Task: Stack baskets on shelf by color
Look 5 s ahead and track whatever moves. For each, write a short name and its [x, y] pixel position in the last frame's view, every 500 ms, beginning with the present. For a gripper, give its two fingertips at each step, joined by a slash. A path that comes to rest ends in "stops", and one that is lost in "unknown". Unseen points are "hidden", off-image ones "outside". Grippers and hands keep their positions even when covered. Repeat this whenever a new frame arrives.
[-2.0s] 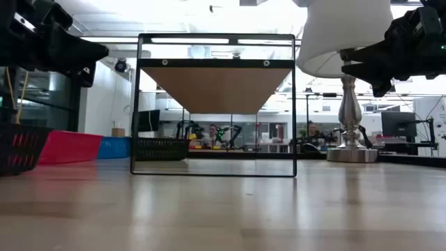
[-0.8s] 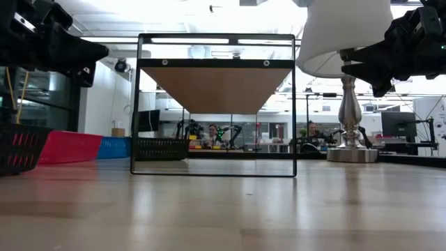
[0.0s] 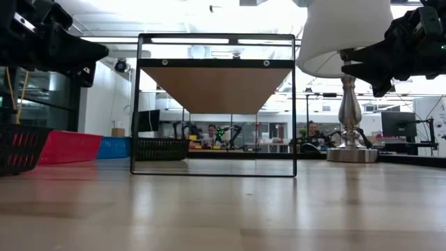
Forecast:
robot's left gripper: [107, 52]/[106, 50] [107, 52]/[106, 50] [107, 52]/[106, 50] [107, 52]/[106, 50] [107, 51]/[106, 50] [108, 52]/[107, 51] [110, 44]/[109, 43] [124, 67]/[122, 60] [64, 107]/[55, 100] [55, 124]/[41, 128] [50, 134]/[39, 142]

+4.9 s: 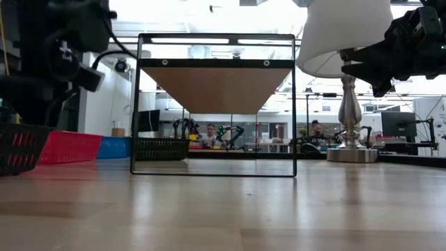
red plastic basket: [61, 147] [61, 147] [87, 90] [184, 42] hidden hidden hidden hidden hidden hidden hidden
robot's left gripper: [51, 131]/[40, 138] [41, 143]/[33, 150] [84, 83]/[83, 83] [186, 45]/[186, 46] [205, 87]/[205, 87] [204, 81]/[202, 82] [204, 77]/[202, 78] [203, 73]/[196, 78] [214, 35]/[214, 37] [232, 63]/[232, 63] [225, 77]/[225, 77]

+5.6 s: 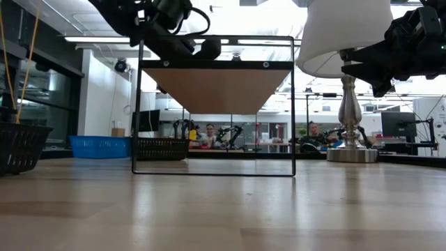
robot's left gripper: [210, 87]/[210, 87] [214, 86]/[214, 86] [218, 31]/[218, 31] outside outside outside outside outside outside [129, 0]/[129, 0] [134, 12]/[134, 12]
robot's right gripper: [346, 59]/[342, 69] [346, 59]/[342, 69] [346, 59]/[342, 69] [346, 59]/[342, 69] [346, 56]/[341, 66] outside outside outside/[359, 14] [411, 58]/[385, 80] outside outside

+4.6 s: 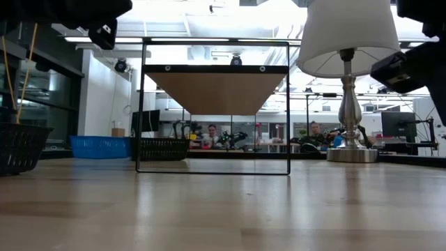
robot's left gripper: [130, 3]/[130, 3] [134, 12]/[134, 12] [135, 11]/[135, 11] [135, 10]/[134, 10] [135, 11]/[135, 11] [134, 13]/[134, 13] [136, 16]/[136, 16] stops
robot's right gripper: outside outside [398, 24]/[397, 25] outside [221, 21]/[221, 21] [226, 55]/[226, 55] [227, 59]/[227, 59] [229, 58]/[229, 58] [230, 59]/[231, 55] [248, 42]/[249, 45] [297, 54]/[292, 60]

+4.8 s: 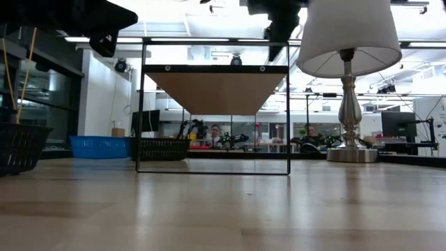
robot's left gripper: [136, 17]/[136, 17] [138, 18]/[138, 18] [135, 10]/[135, 9] outside outside outside outside outside outside outside outside
robot's right gripper: [275, 56]/[272, 61] [308, 30]/[302, 40] [307, 9]/[301, 19] [303, 31]/[296, 39] [303, 30]/[296, 39] [303, 30]/[297, 40] [303, 30]/[297, 40] [303, 32]/[297, 43] [304, 38]/[298, 48] stops

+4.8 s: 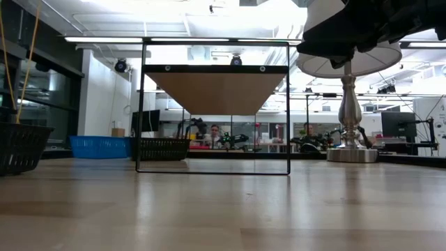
robot's right gripper: [304, 38]/[298, 48] [304, 39]/[298, 49] [304, 39]/[298, 49] [304, 39]/[298, 49] [304, 41]/[299, 50] [304, 41]/[299, 51] [303, 49]/[299, 57] stops

